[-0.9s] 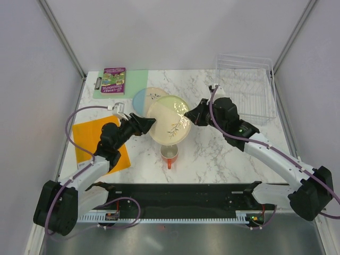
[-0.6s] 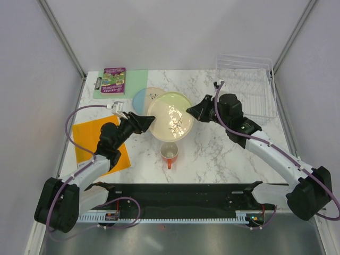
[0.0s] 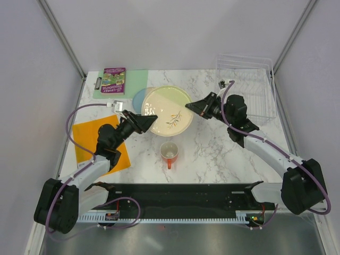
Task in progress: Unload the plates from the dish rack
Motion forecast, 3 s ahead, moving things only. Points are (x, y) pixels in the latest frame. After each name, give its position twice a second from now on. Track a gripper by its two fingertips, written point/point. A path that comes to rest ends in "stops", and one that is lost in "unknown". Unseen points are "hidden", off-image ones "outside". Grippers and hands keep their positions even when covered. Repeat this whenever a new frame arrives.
cream and green plate: (167, 111) (168, 107) (156, 102) (152, 99) stops
robot's left gripper: (154, 115)/(157, 116) (157, 112)/(158, 112) (144, 103)/(146, 103) (139, 97)/(140, 96) (139, 101)/(143, 97) (134, 107)/(142, 101) (126, 105)/(138, 100)
robot's right gripper: (187, 106)/(187, 106) (188, 103)/(191, 104) (196, 97)/(204, 100) (198, 101)/(206, 104) (200, 101)/(208, 104) (201, 102)/(209, 105) (208, 106)/(218, 108)

